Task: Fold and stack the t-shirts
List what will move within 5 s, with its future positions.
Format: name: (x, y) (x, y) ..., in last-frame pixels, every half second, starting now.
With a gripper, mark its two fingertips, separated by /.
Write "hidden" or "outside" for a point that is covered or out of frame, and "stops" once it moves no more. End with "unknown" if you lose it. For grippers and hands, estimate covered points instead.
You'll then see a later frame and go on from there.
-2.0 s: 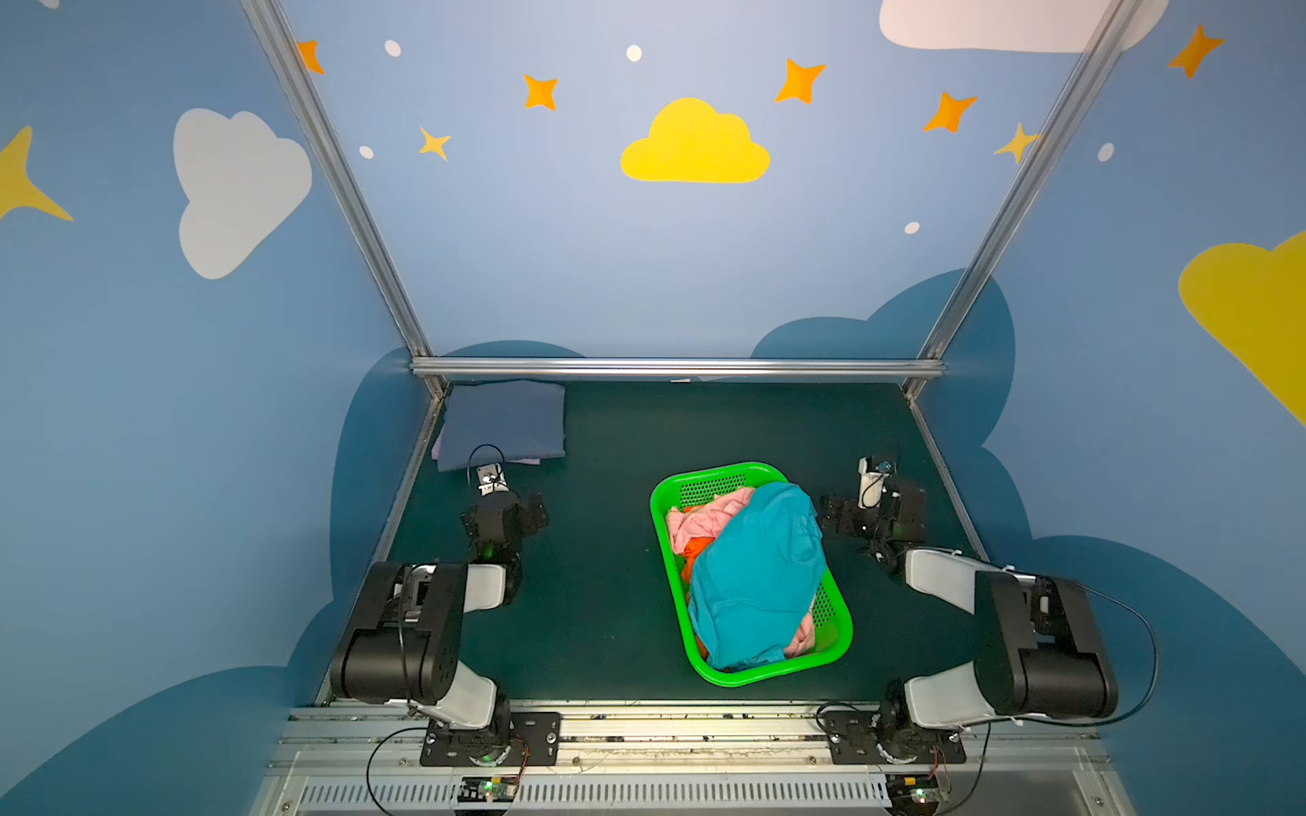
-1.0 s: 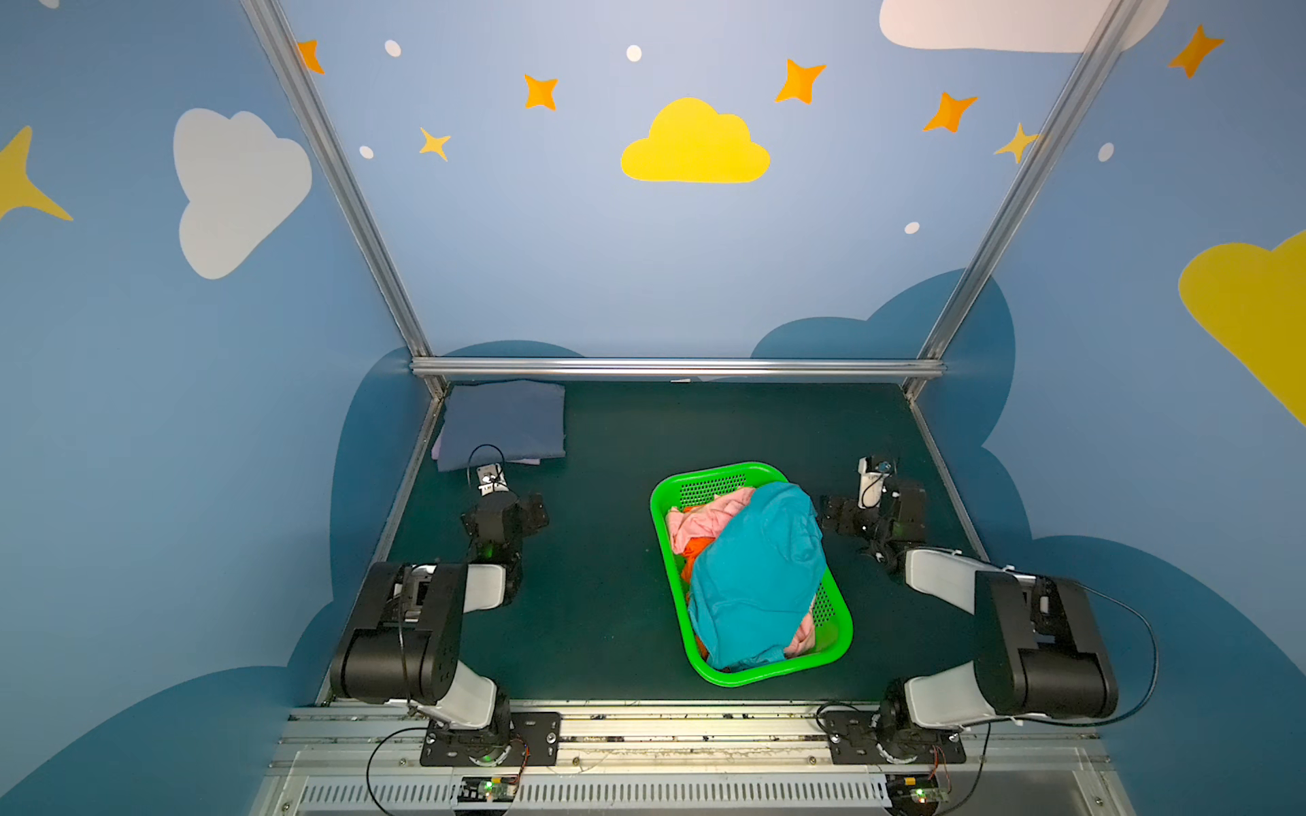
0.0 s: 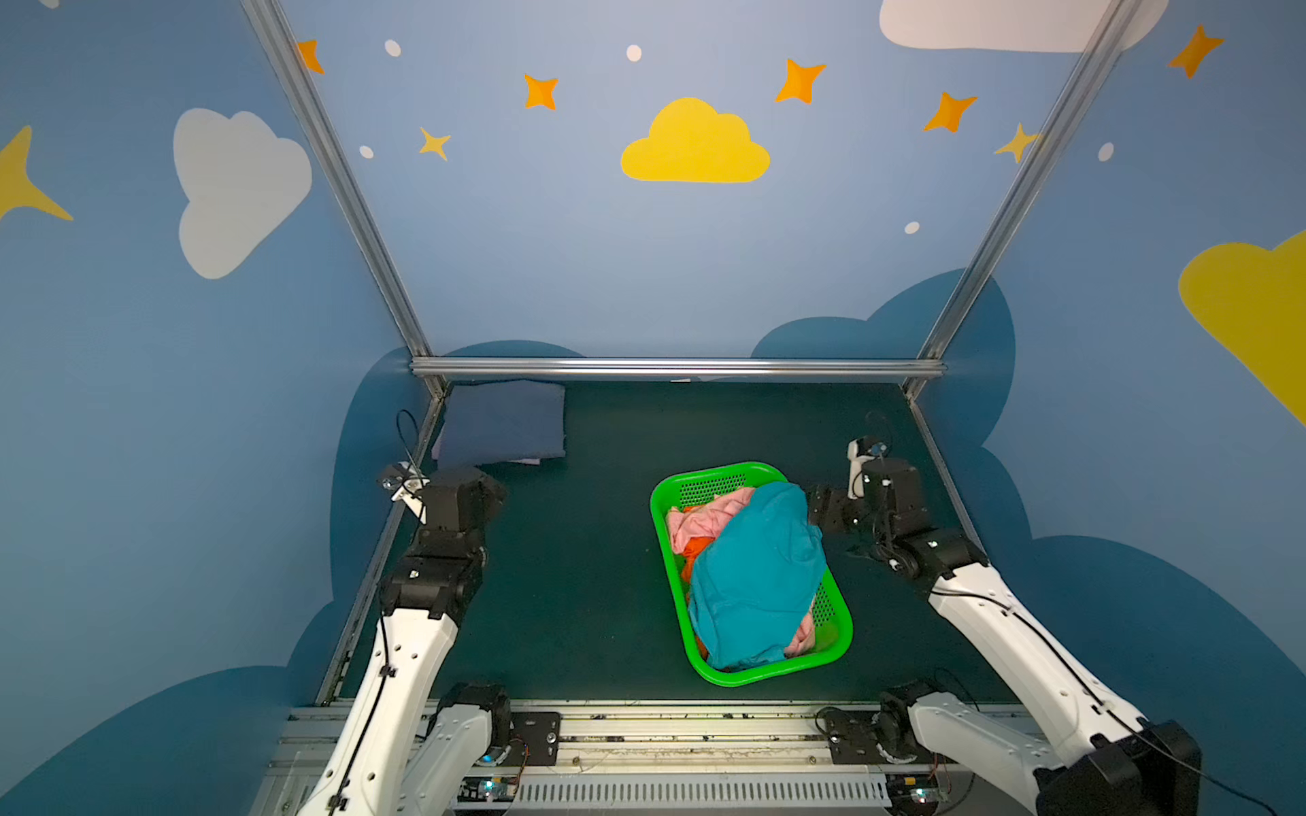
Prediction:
teal t-shirt: (757, 575) (755, 575) (763, 558) (797, 489) (688, 412) (648, 536) (652, 546) stops
green plastic basket: (751, 573) (751, 573) (768, 563) (811, 535) (814, 532) (814, 532) (811, 532) (806, 533) (801, 534) (796, 534) (838, 497)
pink t-shirt: (747, 567) (747, 567) (767, 564) (811, 535) (814, 532) (814, 532) (813, 532) (809, 533) (806, 534) (802, 534) (846, 499)
orange t-shirt: (718, 594) (718, 594) (734, 589) (776, 561) (780, 559) (780, 559) (778, 559) (772, 560) (766, 560) (759, 561) (813, 522)
robot's left gripper: (443, 508)/(480, 473) (591, 556)/(617, 543) (675, 539)/(696, 529) (729, 491)/(756, 479) (603, 478)/(641, 456) (556, 510)/(603, 482) (598, 520)/(642, 498) (603, 524)/(647, 502) stops
robot's right gripper: (810, 490)/(855, 495) (781, 536)/(800, 537) (782, 504)/(783, 504) (797, 387)/(798, 387) (694, 340)/(695, 339) (669, 474)/(687, 465) (741, 518)/(767, 513) (735, 538)/(759, 535) (722, 523)/(764, 519) (706, 529)/(738, 527) (769, 504)/(776, 503)

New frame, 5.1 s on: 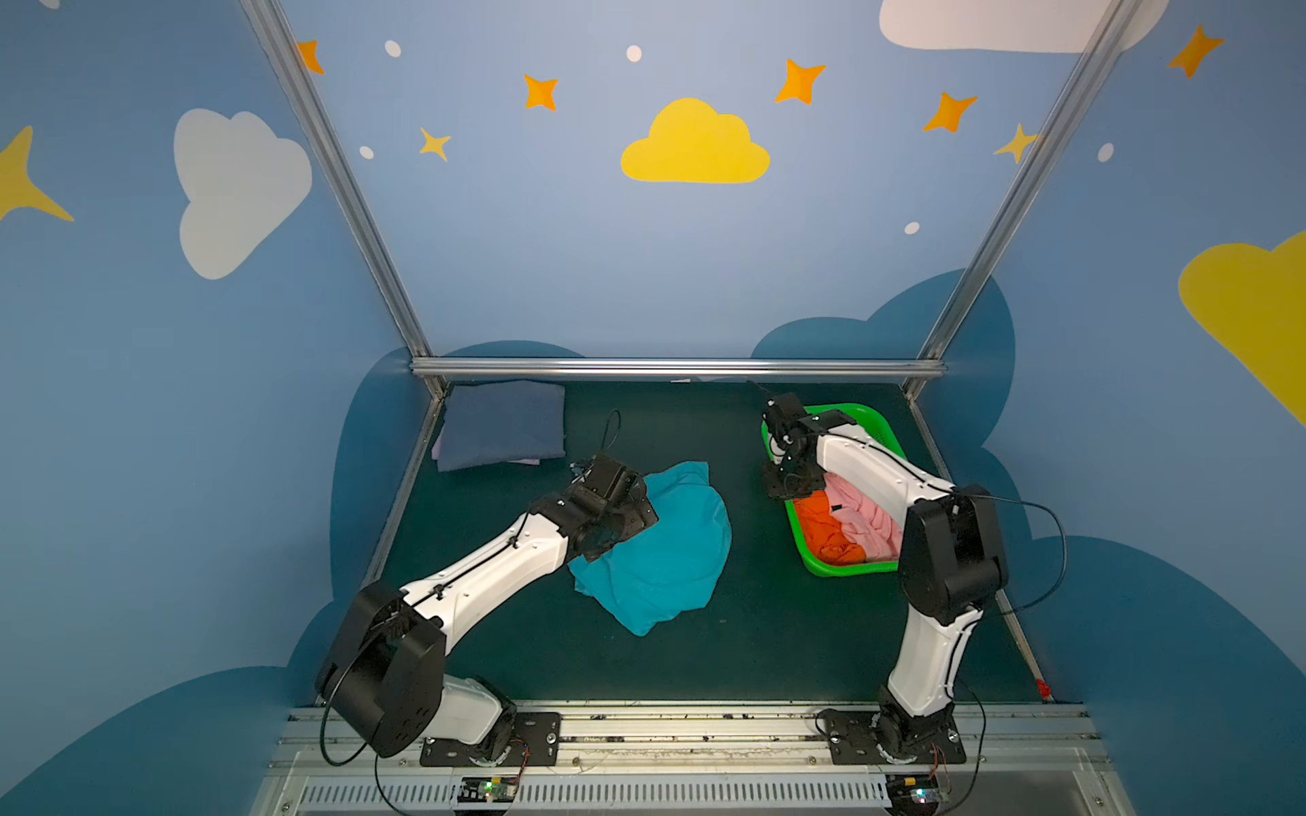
teal t-shirt: (653, 547) (653, 547) (653, 547) (653, 547) (654, 547) (655, 537) (645, 527) (620, 538) (600, 538) (602, 496) (700, 432)
green plastic basket: (847, 490) (890, 456) (911, 444) stops
pink t-shirt: (855, 492) (893, 455) (910, 444) stops
orange t-shirt: (824, 514) (863, 475) (880, 460) stops
robot's left gripper: (607, 533)/(650, 512) (613, 533)/(656, 513) (626, 543)/(667, 525) (629, 542)/(672, 522) (621, 553)/(669, 537) (645, 541)/(646, 541) (643, 420)/(643, 420) (536, 498)/(536, 498) (534, 494)/(534, 494) (549, 431)/(549, 431) (603, 413)/(603, 413)
robot's right gripper: (781, 494)/(788, 493) (824, 451)/(830, 450) (848, 439)/(854, 439) (833, 439)/(859, 435) (821, 436)/(861, 436) (754, 525)/(787, 522) (766, 484)/(802, 479) (678, 545)/(709, 524) (632, 578)/(664, 557) (657, 435)/(657, 435) (769, 311)/(769, 311)

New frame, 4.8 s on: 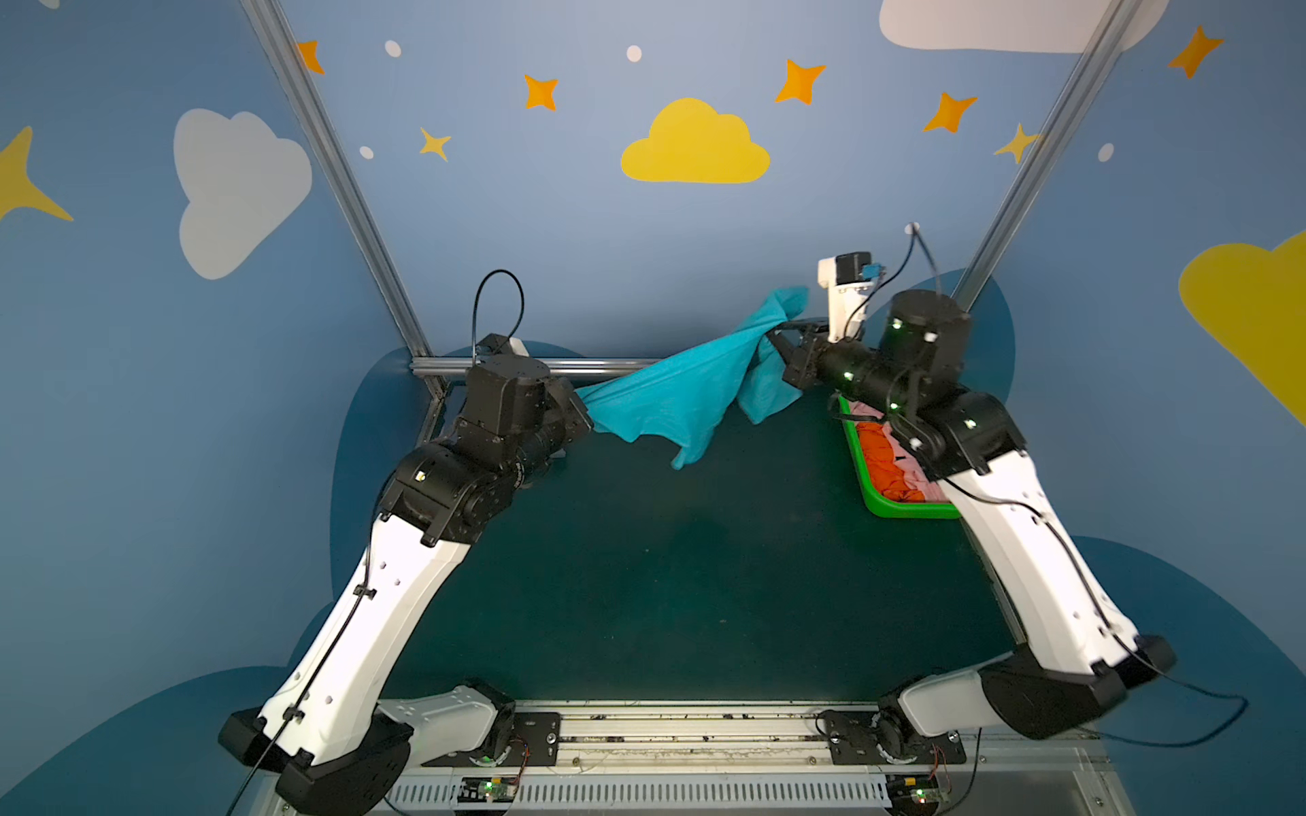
teal t-shirt: (700, 384) (700, 506) (653, 573) (653, 573) (652, 573) (649, 568) (646, 562) (642, 562) (640, 545) (642, 506) (644, 467)
robot's left gripper: (574, 397)/(574, 397) (579, 522)/(598, 510) (573, 525)/(604, 510) (708, 578)/(751, 589) (710, 606)/(732, 617) (697, 575)/(697, 575) (594, 496)/(594, 496) (533, 507)/(533, 507) (523, 518)/(524, 518) (578, 414)/(579, 414) (608, 317)/(608, 317)
robot's right gripper: (771, 326)/(771, 326) (652, 434)/(665, 427) (720, 450)/(753, 446) (799, 463)/(835, 470) (804, 467)/(840, 476) (801, 469)/(829, 476) (707, 484)/(738, 475) (679, 521)/(712, 510) (698, 548)/(704, 547) (761, 383)/(762, 383) (698, 505)/(701, 503)

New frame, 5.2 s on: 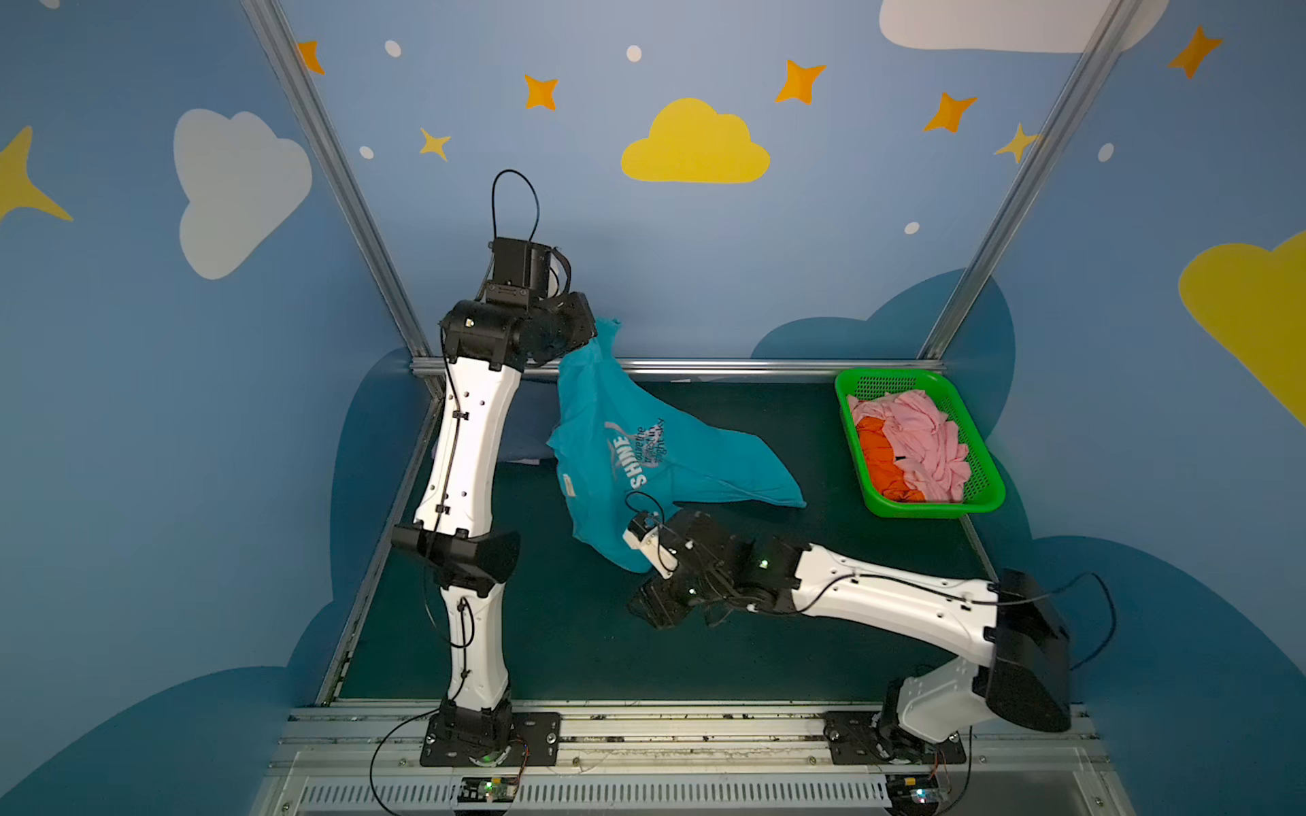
teal t-shirt: (645, 451) (636, 461) (634, 476) (635, 495) (652, 520) (668, 546) (671, 550) (671, 549) (655, 424) (667, 430) (680, 465)
robot's left gripper: (590, 325)/(590, 325) (612, 376)/(612, 376) (578, 431)/(578, 431) (555, 444)/(555, 444) (536, 444)/(537, 444) (535, 563)/(535, 563) (534, 573)/(534, 573) (532, 569)/(533, 569) (505, 420)/(505, 419) (433, 322)/(433, 321) (450, 342)/(451, 342)
robot's right gripper: (629, 603)/(653, 582) (704, 487)/(734, 483) (715, 500)/(750, 497) (741, 527)/(741, 527) (745, 625)/(771, 623) (710, 474)/(740, 477) (661, 483)/(689, 481) (659, 481)/(660, 481) (778, 337)/(778, 337) (852, 330)/(852, 330) (788, 354)/(788, 354)

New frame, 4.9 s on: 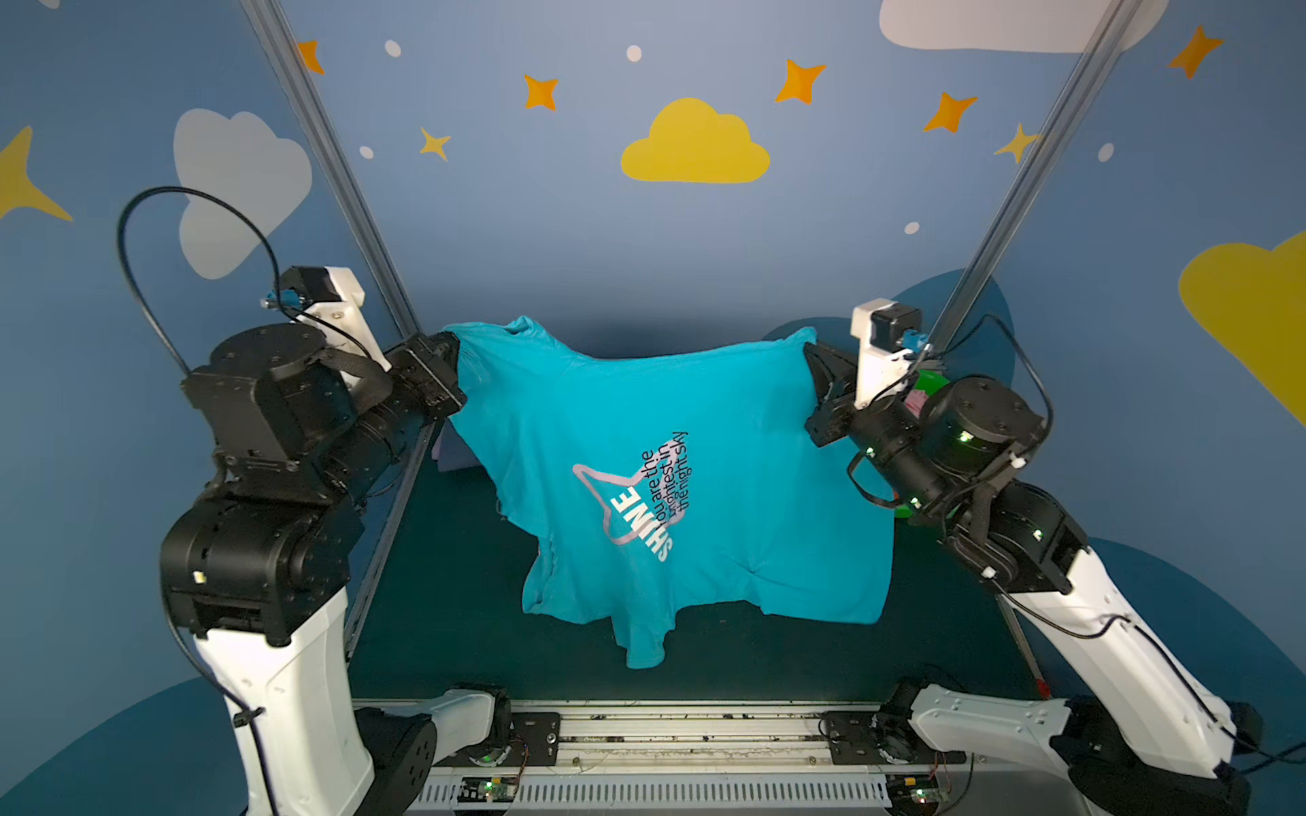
teal t-shirt: (680, 477) (684, 414) (669, 422) (681, 485) (692, 547) stops
robot's left gripper: (449, 336)/(449, 336) (461, 360)/(462, 359) (395, 333)/(395, 333) (534, 378)/(535, 378) (599, 387)/(624, 382) (579, 471)/(595, 469) (570, 555)/(596, 546) (575, 560)/(598, 551) (570, 552)/(583, 546) (568, 542)/(568, 542) (525, 539)/(538, 531)
robot's right gripper: (809, 347)/(809, 347) (884, 305)/(884, 305) (880, 319)/(880, 319) (798, 396)/(798, 396) (794, 397)/(825, 400) (772, 492)/(798, 494) (748, 470)/(771, 472) (762, 461)/(775, 463) (770, 460)/(786, 463) (766, 460)/(785, 464) (768, 472)/(787, 476)

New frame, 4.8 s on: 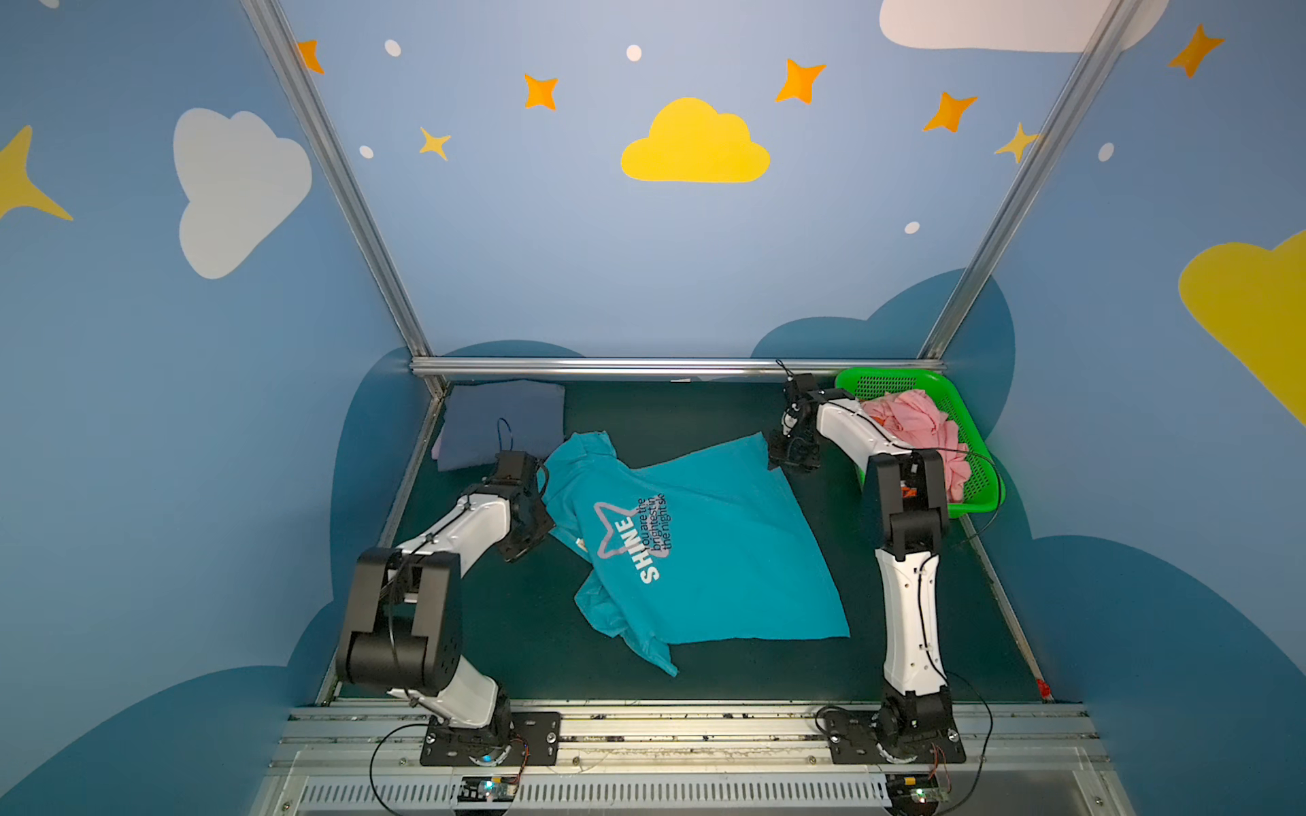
robot's left gripper: (536, 539)/(536, 539) (544, 550)/(566, 536) (559, 536)/(566, 531) (547, 533)/(547, 533) (515, 495)/(515, 495) (525, 516)/(552, 504) (548, 635)/(586, 618) (572, 619)/(572, 618) (529, 643)/(529, 643) (508, 629)/(538, 602) (527, 514)/(561, 492)
robot's right gripper: (768, 467)/(786, 471) (767, 473)/(786, 477) (768, 474)/(786, 478) (770, 476)/(787, 479) (783, 482)/(783, 482) (796, 485)/(796, 486) (798, 477)/(798, 477) (798, 478)/(798, 478) (798, 478)/(799, 478) (798, 478)/(800, 478) (794, 450)/(812, 454)

